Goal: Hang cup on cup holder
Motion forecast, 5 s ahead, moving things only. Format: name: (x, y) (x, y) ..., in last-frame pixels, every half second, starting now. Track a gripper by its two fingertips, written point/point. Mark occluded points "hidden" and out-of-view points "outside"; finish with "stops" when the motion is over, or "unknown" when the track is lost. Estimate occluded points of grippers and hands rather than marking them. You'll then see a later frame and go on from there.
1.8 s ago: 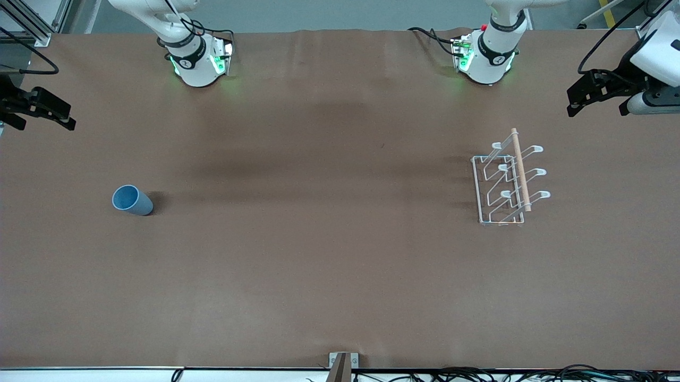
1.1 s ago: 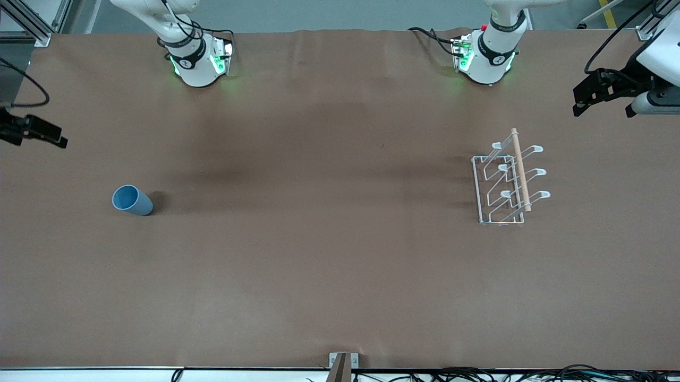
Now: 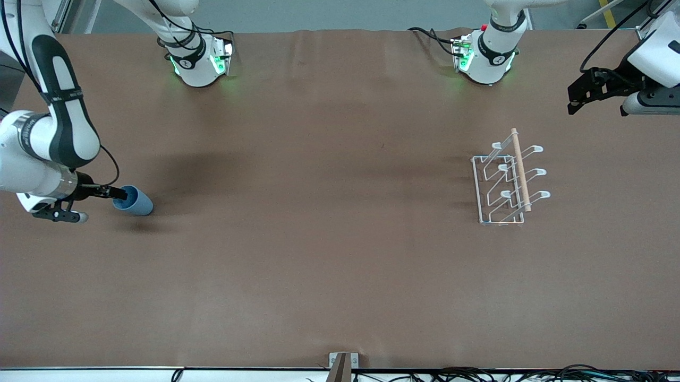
blue cup: (132, 201) (132, 197) (136, 190) (160, 179) (203, 167) (254, 152) (277, 156) (283, 153) (289, 151) (300, 151) (319, 155)
robot's left gripper: (571, 111)/(620, 112) (572, 111)/(621, 112) (571, 110)/(620, 112) (539, 101)/(580, 109) (460, 98)/(491, 116) (372, 82)/(405, 111) (314, 86)/(345, 119) (291, 104)/(315, 139) (290, 124)/(305, 157) (294, 133)/(304, 166) (295, 140)/(302, 165)
robot's right gripper: (96, 193)/(123, 196) (115, 197)/(125, 198) (123, 189)/(125, 189) (154, 181)/(155, 181) (195, 167)/(195, 167) (253, 156)/(253, 156) (280, 157)/(280, 156) (293, 153)/(293, 152) stops

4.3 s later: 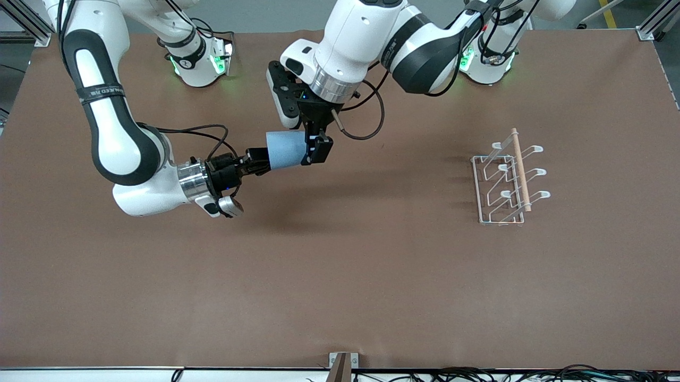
blue cup: (292, 150) (311, 153) (330, 157) (368, 161) (456, 167) (499, 176) (514, 189) (514, 192) (509, 192) (504, 194) (498, 198)
robot's left gripper: (292, 129)/(303, 163) (295, 140)/(302, 165) (309, 139)/(315, 164) (375, 150)/(381, 173) (466, 155)/(474, 180) (521, 163)/(525, 189) (530, 180)/(534, 205) (521, 181)/(523, 205) (518, 179)/(520, 202) (510, 180)/(512, 202) (500, 180)/(506, 205)
robot's right gripper: (294, 151)/(294, 150) (294, 153)/(294, 152) (294, 153)/(293, 149) (260, 174)/(264, 163) (183, 191)/(201, 181) (104, 195)/(125, 189) (74, 163)/(114, 162) (33, 132)/(75, 135) (11, 142)/(56, 143) (11, 144)/(55, 145) (24, 144)/(68, 143)

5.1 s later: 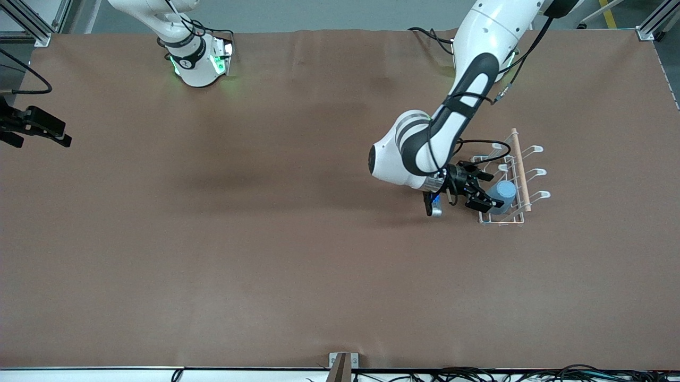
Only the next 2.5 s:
robot's left gripper: (493, 179)/(503, 203) (471, 179)/(498, 197) (506, 185)/(550, 199) (561, 148)/(615, 156) (578, 125)/(630, 130) (568, 104)/(616, 105)

